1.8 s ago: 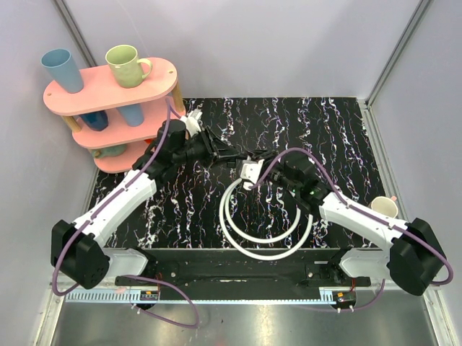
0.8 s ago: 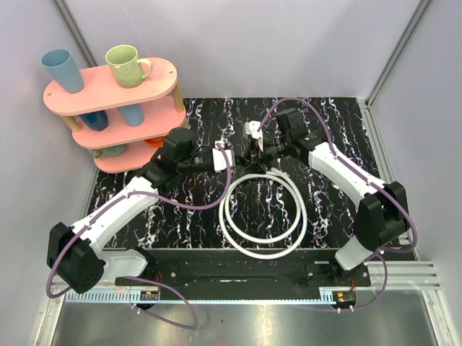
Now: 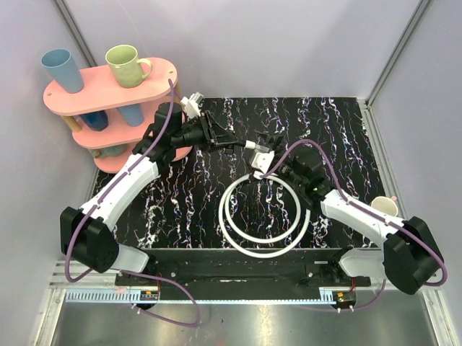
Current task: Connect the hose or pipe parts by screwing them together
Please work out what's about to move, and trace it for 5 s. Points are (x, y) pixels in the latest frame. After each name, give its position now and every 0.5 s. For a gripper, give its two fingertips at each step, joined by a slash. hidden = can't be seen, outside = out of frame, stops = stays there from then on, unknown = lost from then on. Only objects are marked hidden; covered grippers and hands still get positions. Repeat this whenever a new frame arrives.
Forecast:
black hose fitting: (234, 144) (232, 146) (235, 155) (239, 151) (240, 146) (233, 147) (224, 147) (224, 147) (224, 146) (226, 151) (228, 157)
left gripper: (238, 140)/(234, 146) (236, 141)/(232, 146) (239, 152)/(237, 158) (242, 148)/(241, 154) (244, 143)/(241, 149) (238, 144)/(235, 150) (229, 144)/(226, 151) (228, 142)/(225, 149) (228, 141)/(225, 147) (230, 147)/(227, 153) (233, 153)/(230, 160)
right gripper: (259, 133)/(253, 156) (248, 141)/(245, 151) (248, 152)/(248, 164) (254, 145)/(250, 168) (255, 139)/(250, 164) (245, 143)/(243, 154) (239, 145)/(239, 157) (243, 141)/(242, 155) (247, 136)/(245, 154) (245, 144)/(244, 159) (243, 152)/(243, 165)

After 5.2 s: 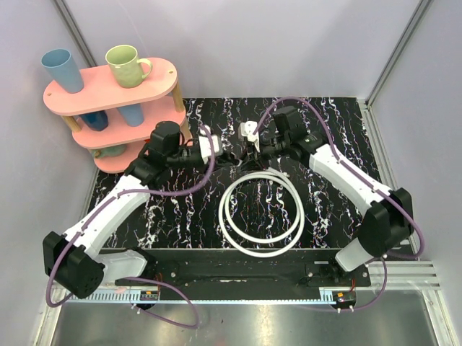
black hose fitting: (229, 159) (226, 145) (227, 138) (232, 143) (238, 149) (227, 153) (215, 156) (202, 168) (196, 184) (196, 188) (196, 188)
left gripper: (234, 156)/(231, 163) (230, 142)/(227, 148) (230, 135)/(227, 141) (237, 141)/(234, 147) (243, 147)/(240, 153) (232, 150)/(228, 156) (220, 153)/(216, 159) (206, 164)/(202, 170) (183, 151)/(190, 171) (189, 147)/(181, 168) (195, 158)/(177, 178)
right gripper: (243, 156)/(243, 168) (255, 139)/(248, 165) (260, 132)/(251, 162) (254, 140)/(249, 161) (248, 148)/(248, 160) (253, 136)/(259, 152) (259, 125)/(271, 143) (263, 124)/(277, 142) (271, 137)/(285, 149) (296, 151)/(309, 171) (304, 160)/(314, 182)

